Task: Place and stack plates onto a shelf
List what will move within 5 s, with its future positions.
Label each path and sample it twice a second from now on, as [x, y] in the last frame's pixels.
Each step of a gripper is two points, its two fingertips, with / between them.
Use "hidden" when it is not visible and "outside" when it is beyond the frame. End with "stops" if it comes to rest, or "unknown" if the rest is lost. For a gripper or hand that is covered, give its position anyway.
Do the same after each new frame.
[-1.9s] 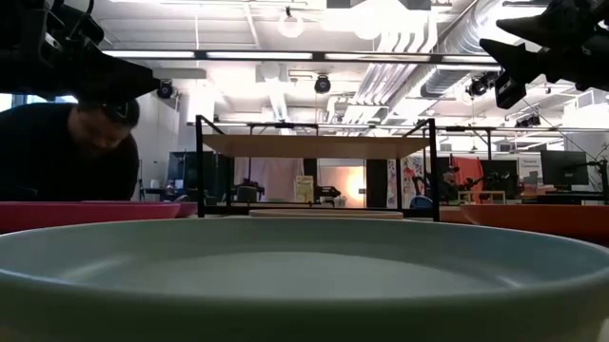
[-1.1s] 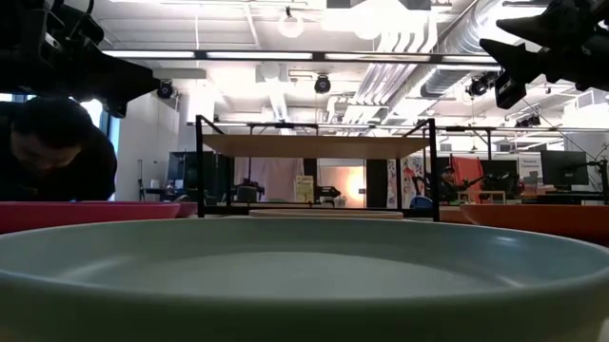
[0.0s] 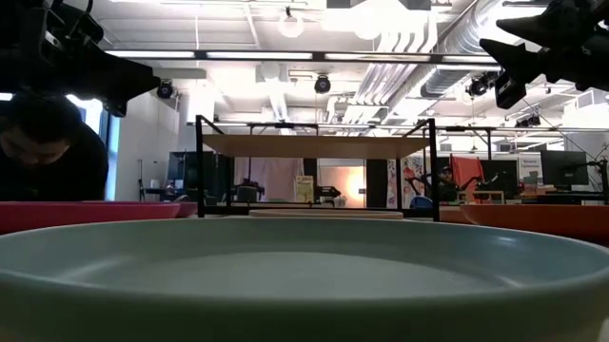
robot's left gripper: [160, 81]/[153, 73] [164, 60]/[160, 45] [161, 40]/[156, 24] outside outside [159, 59]/[161, 53] [148, 104]/[151, 102] [135, 150]/[135, 151] [119, 172]/[118, 175] [129, 150]/[135, 152] [166, 125]/[175, 125]
robot's right gripper: [496, 26]/[482, 42] [495, 26]/[482, 42] [493, 27]/[480, 43] outside/[492, 7] outside outside outside outside/[442, 10] [437, 9]/[434, 24] [434, 15]/[431, 30] [433, 15]/[431, 30]

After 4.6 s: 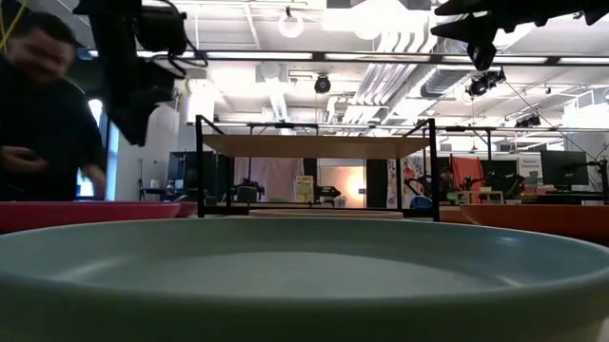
robot's left gripper: [138, 142]/[145, 144] [171, 122]/[180, 123] [166, 147]/[175, 148] [161, 173]/[169, 175] [156, 176]/[162, 178] [152, 184]/[157, 187] [141, 196]/[145, 198] [141, 196]/[145, 199] [145, 197]/[149, 200] [144, 196]/[148, 199] [145, 204]/[149, 207]
robot's right gripper: [433, 16]/[430, 31] [434, 15]/[431, 30] [434, 15]/[431, 30] [433, 16]/[431, 31] [433, 16]/[431, 32] [437, 27]/[434, 42] stops

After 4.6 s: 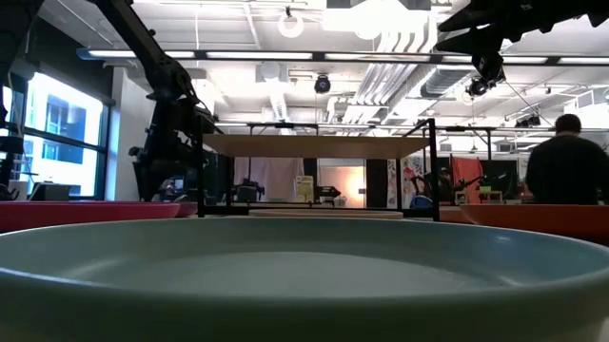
purple plate: [149, 210] [149, 210] [150, 209] [152, 206] [150, 196] [146, 181] [142, 168] [138, 156] [137, 147] [140, 146] [143, 144]
robot's left gripper: [145, 196]/[148, 199] [145, 204]/[149, 207] [146, 205]/[147, 206] [143, 203]/[143, 204] [138, 178]/[138, 178] [129, 153]/[129, 153] [131, 136]/[131, 136] [115, 123]/[115, 123] [123, 116]/[123, 116] [122, 113]/[122, 113] [117, 111]/[117, 111]

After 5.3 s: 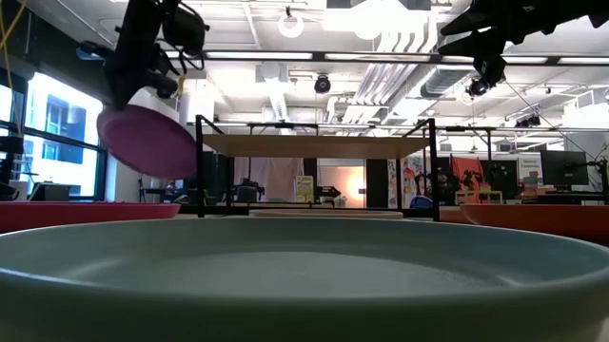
purple plate: [148, 142] [153, 122] [171, 73] [217, 70] [264, 66] [274, 99] [270, 118] [269, 128] stops
robot's left gripper: [119, 108]/[119, 108] [114, 92]/[114, 92] [130, 54]/[130, 54] [180, 39]/[180, 39] [223, 67]/[223, 67] [235, 100]/[235, 100] [229, 118]/[229, 118] [228, 125]/[229, 125] [228, 127]/[233, 126] [238, 111]/[243, 108] [229, 44]/[231, 40]
robot's right gripper: [440, 35]/[438, 50] [440, 35]/[438, 50] [440, 35]/[438, 50] [439, 36]/[437, 51] [438, 37]/[437, 52] [438, 37]/[437, 53] [444, 50]/[444, 65] [444, 50]/[444, 65] [444, 50]/[444, 65] [439, 39]/[438, 54] [438, 7]/[434, 25]

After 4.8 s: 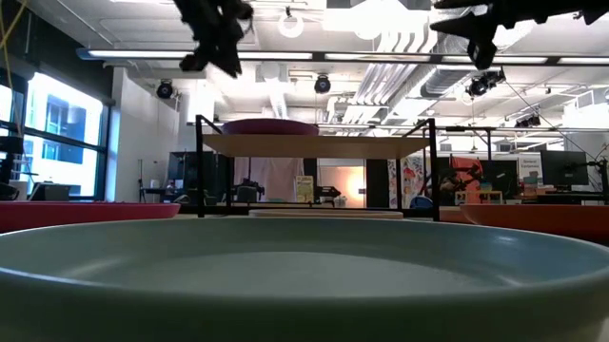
red-orange plate: [552, 223] [552, 223] [552, 223] [552, 223] [552, 223] [552, 223] [552, 204] [552, 180] [537, 141] [449, 52] [363, 46]
robot's left gripper: [236, 75]/[239, 72] [210, 9]/[212, 4] [174, 5]/[175, 0] outside outside outside outside outside outside outside outside
robot's right gripper: [433, 8]/[430, 25] [448, 11]/[446, 32] outside/[452, 24] [454, 16]/[460, 43] [513, 150]/[521, 155] [521, 205]/[528, 202] [532, 234]/[538, 227] [560, 219]/[561, 218] [520, 114]/[520, 114] [421, 8]/[421, 8] [355, 21]/[355, 21]

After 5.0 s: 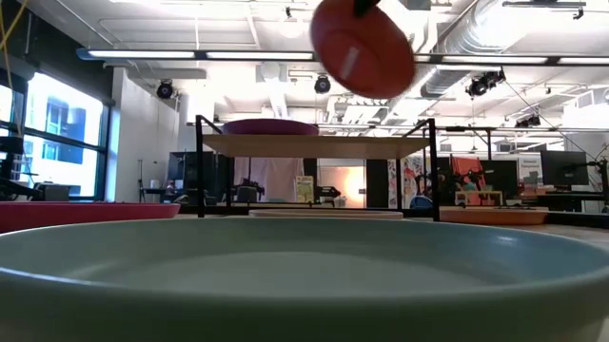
red-orange plate: [363, 46] [304, 42] [279, 72] [269, 111] [273, 114] [276, 118] [276, 122] [276, 127] stops
robot's left gripper: outside outside outside outside outside outside outside outside [173, 5]/[175, 1] [128, 47]/[130, 44] [74, 55]/[73, 51]
robot's right gripper: [355, 21]/[355, 21] [308, 28]/[308, 28] [293, 72]/[293, 72] [295, 117]/[295, 117] [298, 120]/[298, 120] [303, 122]/[302, 121] [305, 120]/[301, 117] [310, 102]/[307, 100] [336, 48]/[335, 49] [366, 23]/[365, 29] outside

